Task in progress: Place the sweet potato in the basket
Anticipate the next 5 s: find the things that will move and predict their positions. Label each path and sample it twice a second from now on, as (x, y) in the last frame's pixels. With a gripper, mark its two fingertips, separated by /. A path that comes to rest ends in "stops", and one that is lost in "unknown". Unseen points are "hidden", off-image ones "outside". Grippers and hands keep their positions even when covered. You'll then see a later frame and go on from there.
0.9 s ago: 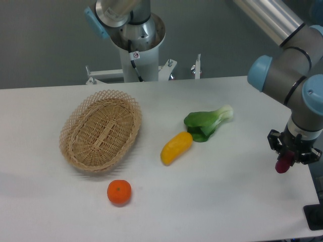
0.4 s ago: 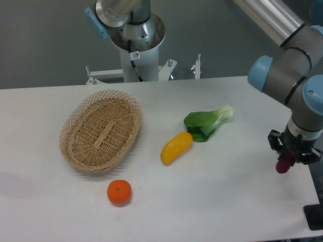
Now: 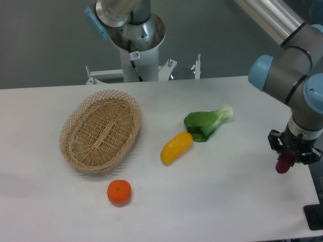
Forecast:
purple sweet potato: (286, 161) (263, 158) (217, 154) (163, 143) (124, 133) (110, 128) stops
gripper: (292, 162)/(285, 159) (270, 160)/(263, 156) (221, 157)/(214, 153) (160, 142)/(155, 138) (120, 136)/(116, 131) (106, 131)/(103, 126) (111, 137)/(99, 121) (123, 141)/(106, 122) (178, 137)/(158, 119) (222, 140)/(199, 121) (256, 141)/(232, 123)

